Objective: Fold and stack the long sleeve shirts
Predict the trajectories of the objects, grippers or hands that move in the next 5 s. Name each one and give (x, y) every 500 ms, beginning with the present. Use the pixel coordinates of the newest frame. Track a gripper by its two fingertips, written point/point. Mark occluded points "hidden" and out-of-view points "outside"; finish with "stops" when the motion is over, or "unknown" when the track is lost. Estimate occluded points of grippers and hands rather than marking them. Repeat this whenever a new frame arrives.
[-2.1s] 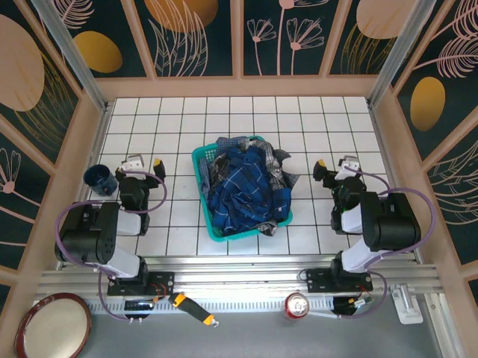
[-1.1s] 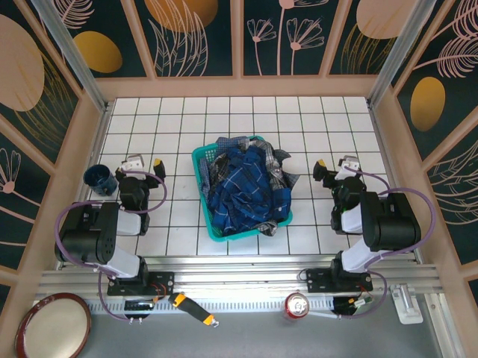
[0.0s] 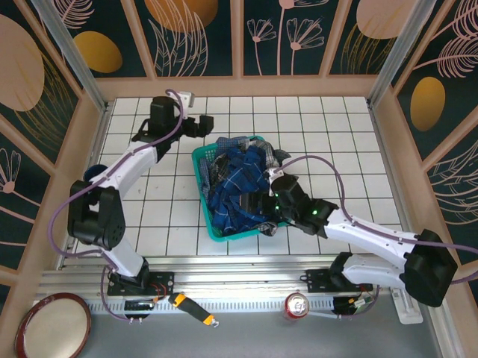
teal plastic basket: (242, 189) (242, 189) (243, 179) (293, 156) (344, 133) (346, 133) (350, 133) (354, 126) (358, 119) stops
blue plaid shirt: (246, 192) (246, 192) (245, 183) (293, 157) (341, 132) (356, 130) (359, 131) (362, 124) (364, 116) stops
black and grey plaid shirt: (254, 182) (254, 182) (252, 173) (305, 154) (357, 135) (361, 134) (364, 132) (366, 124) (369, 115) stops
robot's left gripper: (180, 112)/(205, 117) (178, 122)/(204, 126) (172, 122)/(199, 125) (162, 120)/(190, 122) (154, 125)/(183, 126) (146, 128)/(175, 128) (143, 130)/(173, 130) (143, 128)/(173, 127) (146, 128)/(176, 127) (145, 125)/(174, 121) (146, 130)/(175, 126)
robot's right gripper: (241, 201)/(262, 200) (267, 204)/(286, 208) (279, 197)/(283, 198) (335, 168)/(338, 170) (333, 134)/(353, 145) (290, 137)/(302, 141) (301, 153)/(305, 153) (315, 147)/(319, 147) (310, 141)/(324, 140) (352, 114)/(376, 125) (354, 125)/(355, 125)

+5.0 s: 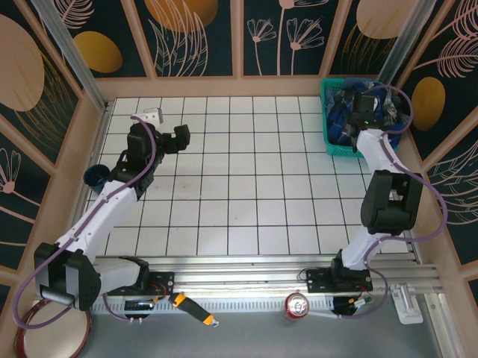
blue plaid shirt: (362, 116) (325, 99) (227, 116) (226, 138) (225, 160) (225, 161) (251, 141) (238, 155) stops
robot's left gripper: (146, 130)/(175, 126) (148, 131)/(177, 127) (127, 135)/(157, 126) (117, 140)/(147, 129) (155, 159)/(182, 152) (188, 184)/(196, 184) (186, 122)/(186, 122) (139, 162)/(161, 148) (161, 146)/(185, 138) (185, 140)/(198, 138) (164, 135)/(164, 135)
robot's right gripper: (354, 125)/(354, 125) (299, 61)/(300, 61) outside (247, 73)/(260, 70) (248, 157)/(270, 155) (246, 168)/(250, 168) (283, 106)/(284, 106) (264, 97)/(281, 102) (232, 148)/(251, 148) (241, 155)/(243, 155) (296, 93)/(297, 93)

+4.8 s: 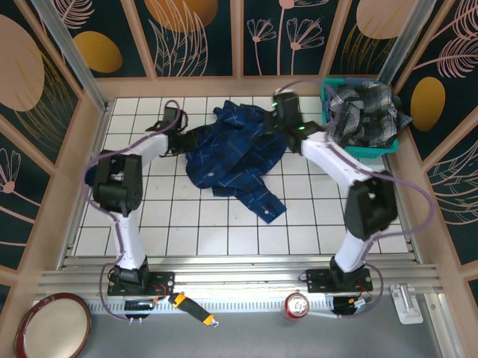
blue plaid shirt: (237, 156) (235, 147) (227, 150) (223, 150) (232, 133) (225, 136) (221, 136) (217, 133) (211, 123) (222, 127) (226, 133)
robot's left gripper: (187, 143)/(188, 143) (155, 142)/(155, 142) (149, 143)/(149, 143) (144, 136)/(144, 136) (135, 134)/(135, 134) (136, 144)/(136, 144) (131, 132)/(131, 132) (129, 124)/(130, 124) (100, 87)/(100, 87) (92, 81)/(92, 81) (123, 26)/(124, 26)
robot's right gripper: (268, 120)/(268, 120) (292, 88)/(311, 91) (220, 193)/(238, 183) (230, 205)/(235, 202) (286, 89)/(286, 89) (258, 154)/(276, 151) (239, 173)/(254, 165) (212, 172)/(221, 161) (238, 127)/(239, 127) (275, 94)/(275, 94) (295, 7)/(295, 7)

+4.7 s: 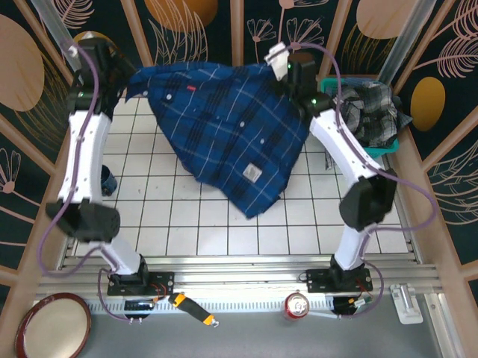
blue plaid shirt: (228, 130) (225, 135) (222, 140) (219, 145) (219, 145) (219, 146) (218, 153) (217, 157) (219, 159) (224, 165) (229, 172)
robot's left gripper: (111, 64)/(111, 63) (120, 70)/(120, 70) (113, 164)/(133, 148) (138, 159)/(160, 145) (133, 172)/(154, 159) (133, 175)/(153, 162) (129, 173)/(150, 161) (124, 172)/(145, 159) (125, 175)/(147, 162) (122, 171)/(144, 157) (125, 168)/(146, 155)
robot's right gripper: (276, 69)/(276, 69) (282, 52)/(282, 51) (246, 200)/(258, 191) (242, 133)/(260, 135) (235, 135)/(242, 136) (244, 139)/(244, 139) (248, 213)/(253, 212) (250, 147)/(265, 150) (270, 165)/(279, 167) (283, 204)/(293, 208) (254, 176)/(269, 178)

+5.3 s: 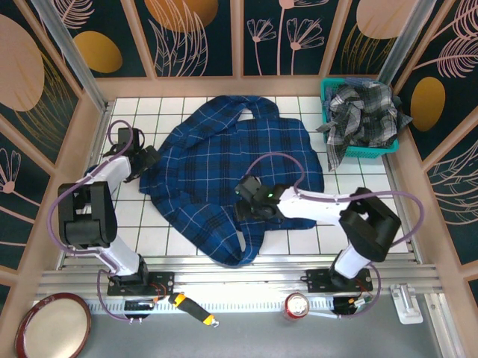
blue plaid shirt: (232, 175) (232, 175) (235, 166) (237, 165) (239, 163) (241, 161) (237, 156) (234, 150) stops
robot's left gripper: (127, 170)/(147, 158) (126, 171)/(147, 159) (118, 170)/(141, 156) (137, 193)/(160, 181) (154, 198)/(163, 194) (157, 177)/(157, 177) (144, 171)/(144, 171) (141, 176)/(141, 176) (138, 178)/(138, 178) (134, 178)/(134, 178) (131, 179)/(131, 179)
robot's right gripper: (237, 215)/(255, 213) (253, 216)/(254, 216) (262, 147)/(263, 147) (286, 183)/(304, 188) (297, 226)/(312, 234) (301, 210)/(302, 210) (302, 171)/(302, 171) (294, 161)/(303, 164) (288, 174)/(303, 177) (298, 186)/(299, 186) (306, 208)/(307, 208)

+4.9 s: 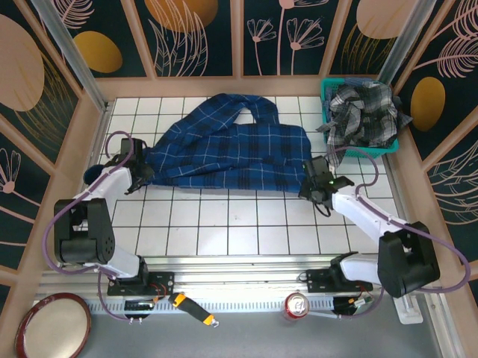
robot's left gripper: (131, 177)/(131, 177) (120, 187)/(134, 178) (116, 171)/(133, 160) (119, 175)/(136, 164) (120, 175)/(137, 165) (118, 176)/(135, 166) (120, 177)/(137, 167) (121, 179)/(138, 170) (116, 175)/(133, 164) (117, 173)/(134, 162) (122, 173)/(139, 163)
robot's right gripper: (307, 194)/(307, 195) (289, 188)/(305, 195) (231, 170)/(247, 164) (225, 163)/(226, 162) (216, 133)/(217, 132) (232, 174)/(247, 162) (230, 170)/(239, 163) (240, 129)/(241, 129) (247, 195)/(257, 183) (260, 189)/(276, 190) (268, 198)/(268, 198)

